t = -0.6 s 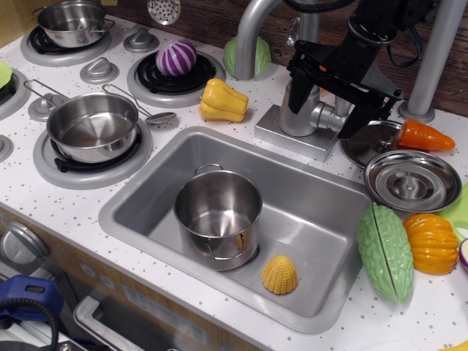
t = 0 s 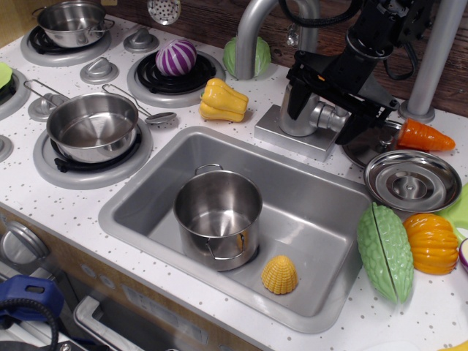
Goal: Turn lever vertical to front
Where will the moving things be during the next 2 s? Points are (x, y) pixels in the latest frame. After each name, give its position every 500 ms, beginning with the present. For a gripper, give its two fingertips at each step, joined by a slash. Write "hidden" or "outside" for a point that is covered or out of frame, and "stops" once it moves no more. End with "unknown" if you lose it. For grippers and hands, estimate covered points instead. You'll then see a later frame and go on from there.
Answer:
silver faucet lever: (344, 101) (344, 101) (344, 101) (340, 106) (335, 116)
black robot gripper: (293, 118)/(339, 144) (309, 93)/(353, 120) (321, 90)/(362, 115) (324, 97)/(351, 112) (317, 116)/(340, 127)

